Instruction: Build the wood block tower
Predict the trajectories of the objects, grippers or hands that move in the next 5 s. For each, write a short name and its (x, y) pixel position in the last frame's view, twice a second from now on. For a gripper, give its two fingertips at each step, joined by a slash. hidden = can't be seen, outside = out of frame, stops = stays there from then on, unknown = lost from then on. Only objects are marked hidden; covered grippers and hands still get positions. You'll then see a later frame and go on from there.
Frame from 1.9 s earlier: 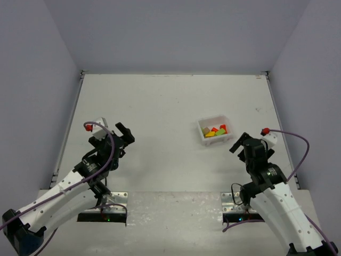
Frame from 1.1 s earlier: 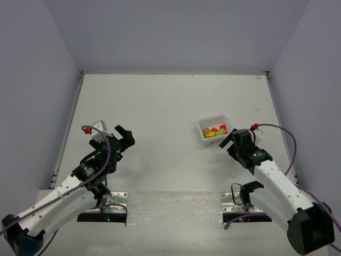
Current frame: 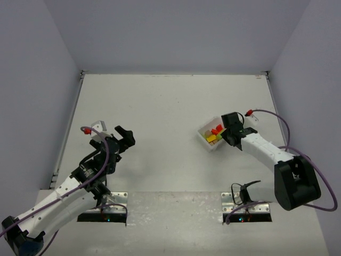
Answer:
translucent plastic bin: (213, 133) (216, 122) (209, 113) (205, 113) (202, 118) (199, 120) (202, 107) (214, 96) (228, 104) stops
green block: (221, 134) (223, 131) hidden (169, 118) (155, 118) (141, 118) stops
green block: (206, 137) hidden hidden hidden hidden hidden (181, 174) stops
long red block: (221, 130) (220, 117) (209, 113) (202, 115) (195, 123) (190, 130) hidden (174, 131) stops
red cylinder: (215, 132) (215, 124) hidden hidden hidden hidden hidden (178, 145) (180, 146) (184, 148) (188, 151)
yellow block: (211, 138) (216, 131) (212, 118) (207, 115) (197, 127) (190, 138) hidden (178, 129) stops
wooden arch block: (215, 141) (221, 133) hidden hidden hidden hidden (171, 141) stops
small wooden cube: (208, 133) (210, 130) hidden hidden hidden hidden (162, 158) stops
small wooden cube: (212, 143) hidden hidden hidden hidden (191, 140) hidden (206, 139) stops
robot's left gripper: (114, 140)/(131, 133) (112, 142)/(129, 134) (108, 143)/(125, 134) (105, 144)/(121, 134) (105, 144)/(121, 134) (105, 144)/(121, 134) (106, 144)/(122, 134) (106, 144)/(122, 134) (106, 144)/(122, 134) (109, 144)/(126, 136) (117, 143)/(135, 137)
robot's right gripper: (226, 135)/(228, 137) (230, 120)/(231, 120) (202, 99)/(203, 99) (192, 109)/(192, 108) (189, 114)/(189, 113) (186, 116)/(185, 116) (185, 109)/(185, 109) (219, 76)/(220, 76) (241, 95)/(241, 95) (224, 92)/(241, 94) (168, 125)/(177, 111)

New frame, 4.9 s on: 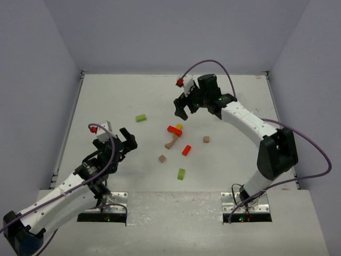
long red block: (174, 131) (175, 132) (182, 129) (191, 126) (200, 123) (201, 123) (200, 124) (200, 124) (200, 124) (200, 124) hidden
red cylinder: (186, 150) (193, 154) (201, 159) (210, 164) (218, 169) (228, 174) (238, 180) (239, 182) (234, 180) (227, 168) (192, 147)
robot's right gripper: (176, 112)/(187, 100) (167, 137)/(175, 125) (170, 134)/(177, 126) (173, 130)/(175, 128) (196, 116)/(199, 116) (197, 122)/(213, 123) (227, 151)/(243, 161) (233, 172)/(246, 186) (229, 179)/(235, 185) (225, 167)/(227, 169) (190, 140)/(192, 140)

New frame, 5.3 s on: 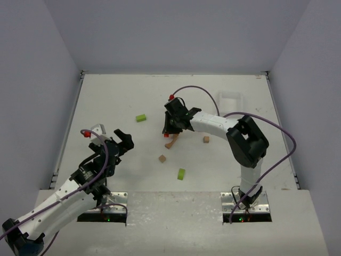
wooden arch block: (171, 141) (171, 142) (172, 141) (172, 141) (173, 142) (175, 144) (177, 145) (193, 147) (212, 151) (214, 155) (211, 157)
robot's left gripper: (113, 144)/(130, 136) (122, 140)/(139, 133) (131, 135)/(148, 129) (135, 132)/(150, 127) (132, 134)/(148, 130) (132, 136)/(147, 132) (132, 136)/(148, 133) (132, 137)/(147, 133) (130, 136)/(146, 132) stops
robot's right gripper: (165, 132)/(167, 132) (166, 135)/(168, 136) (166, 135)/(171, 136) (167, 128)/(173, 129) (178, 138)/(184, 139) (173, 137)/(180, 139) (175, 139)/(178, 140) (195, 142)/(197, 142) (219, 148)/(221, 147) (215, 151)/(217, 151) (211, 153)/(214, 152)

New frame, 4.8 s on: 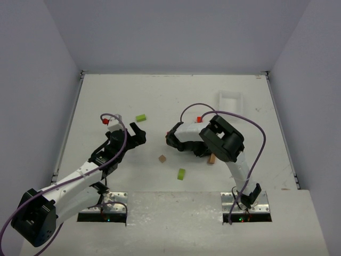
wooden arch block: (213, 157) (209, 157) (209, 157) (209, 157) (210, 156) (209, 131) (205, 122) (204, 120) (207, 121) (209, 123) (209, 124)
robot's left gripper: (128, 137)/(144, 132) (128, 137)/(144, 132) (126, 138)/(142, 134) (122, 140)/(138, 135) (119, 143)/(136, 137) (119, 143)/(135, 137) (118, 141)/(135, 136) stops
robot's right gripper: (214, 153)/(216, 152) (205, 153)/(211, 149) (190, 150)/(208, 147) (202, 155)/(218, 159) (208, 154)/(210, 154) (206, 133)/(210, 133) (202, 115)/(204, 115) (202, 117)/(205, 117) (206, 118)/(209, 118) (207, 122)/(210, 122) (205, 122)/(210, 122)

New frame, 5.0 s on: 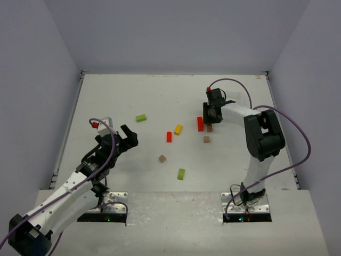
robot's right gripper: (205, 122)/(210, 122) (206, 121)/(210, 121) (206, 121)/(212, 122) (202, 113)/(217, 116) (198, 118)/(214, 120) (197, 123)/(213, 124) (198, 123)/(212, 124) (199, 123)/(209, 123) (200, 122)/(209, 123) (197, 125)/(213, 127) (202, 137)/(219, 138)

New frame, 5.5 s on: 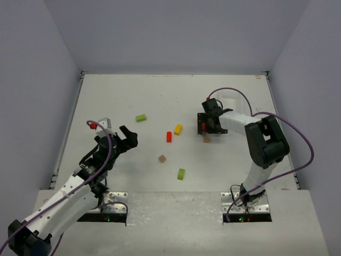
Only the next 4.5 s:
robot's right gripper: (202, 132)/(219, 133) (202, 130)/(219, 131) (203, 133)/(220, 135) (207, 133)/(224, 135) (207, 130)/(224, 132) (208, 133)/(225, 135) (205, 133)/(222, 134) (203, 130)/(220, 131) (203, 130)/(220, 131) (192, 127)/(210, 126)

